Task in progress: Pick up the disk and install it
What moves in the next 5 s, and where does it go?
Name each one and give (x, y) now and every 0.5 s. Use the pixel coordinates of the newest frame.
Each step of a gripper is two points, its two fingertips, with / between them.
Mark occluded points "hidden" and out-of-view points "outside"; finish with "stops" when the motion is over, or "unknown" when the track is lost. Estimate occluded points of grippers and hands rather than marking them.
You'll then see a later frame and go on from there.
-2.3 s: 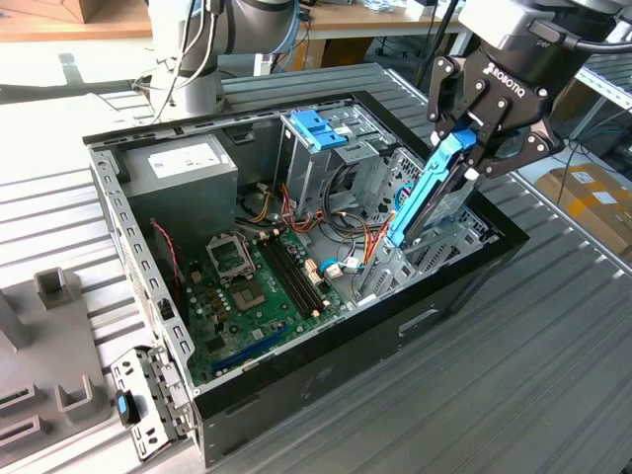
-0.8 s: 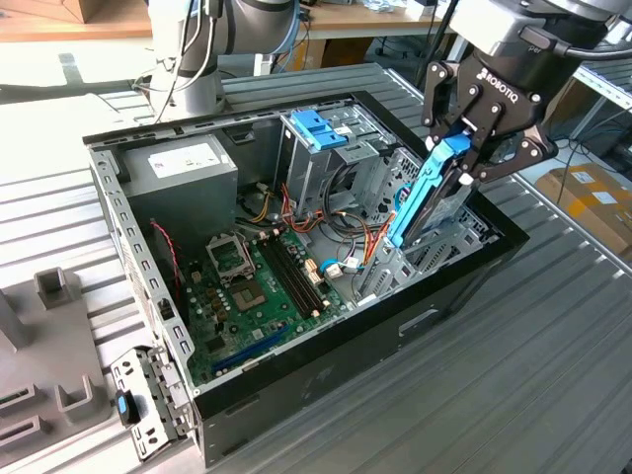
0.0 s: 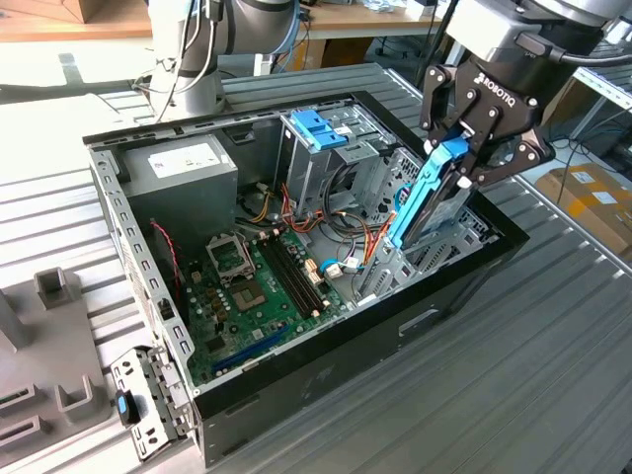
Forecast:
hard disk in blue caddy: (443, 190) (443, 191) (442, 193) (441, 194) (441, 195) (440, 196) (439, 197) stops
gripper: (428, 175)/(445, 193) (427, 177)/(444, 195) (426, 178)/(443, 196) (426, 179)/(443, 198) (425, 181)/(442, 199) (424, 182)/(441, 200) (424, 183)/(440, 201) stops

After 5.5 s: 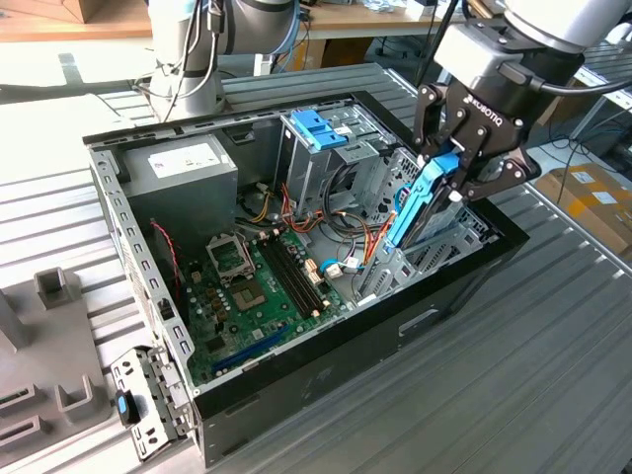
hard disk in blue caddy: (436, 201) (436, 202) (435, 203) (435, 204) (434, 205) (434, 205) (433, 207) (432, 208) (432, 209) (425, 220) (417, 233)

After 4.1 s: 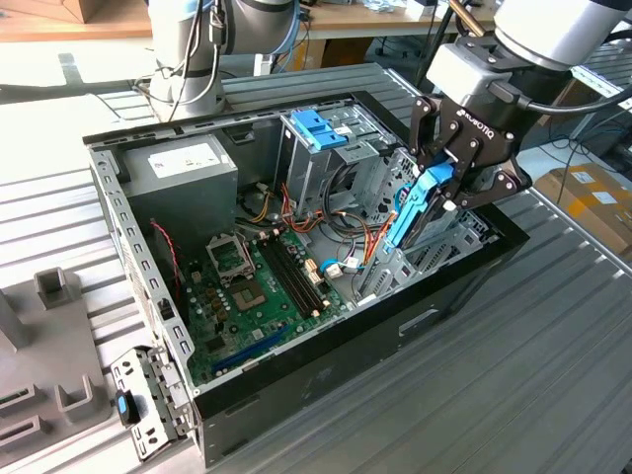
hard disk in blue caddy: (432, 209) (423, 222) (415, 235) (407, 249) (404, 254) stops
gripper: (417, 196)/(433, 214) (416, 196)/(432, 214) (415, 194)/(435, 216) (415, 193)/(435, 216) (415, 194)/(433, 214) (422, 205)/(423, 206) (422, 207)/(423, 208) (423, 209)/(423, 210) (424, 211)/(424, 212) (427, 212)/(427, 212) (432, 217)/(432, 218)

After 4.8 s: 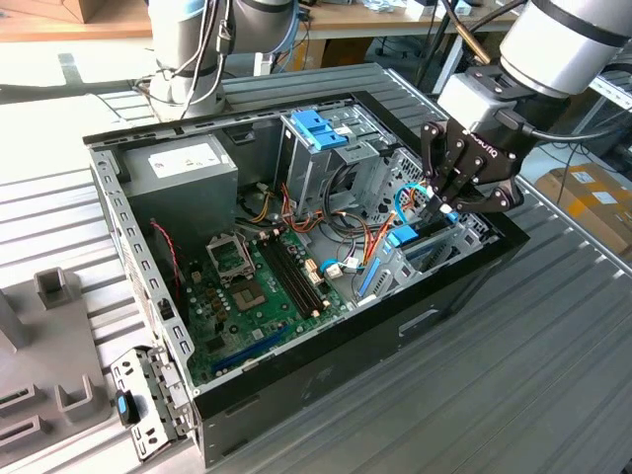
gripper: (430, 216)/(430, 216) (434, 218)/(434, 218) (436, 217)/(436, 218) (439, 216)/(439, 217) (443, 215)/(443, 215) (452, 211)/(453, 211) (453, 211)/(453, 211) (454, 210)/(455, 210) (456, 209)/(456, 210) (460, 207)/(460, 208) (461, 203)/(461, 204)

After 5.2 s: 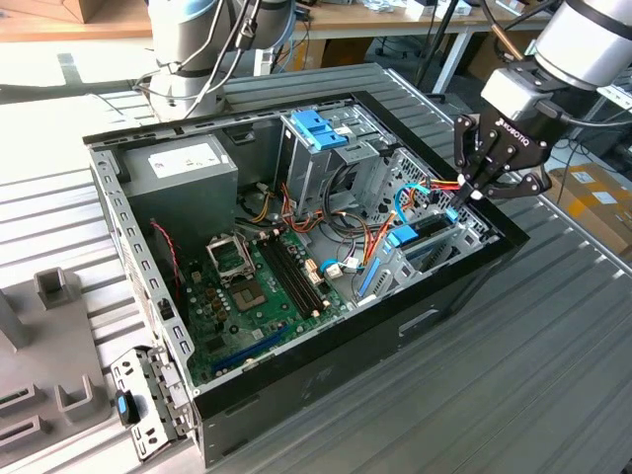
gripper: (459, 201)/(459, 201) (459, 197)/(459, 197) (460, 194)/(461, 194) (463, 191)/(464, 191) (467, 189)/(467, 189) stops

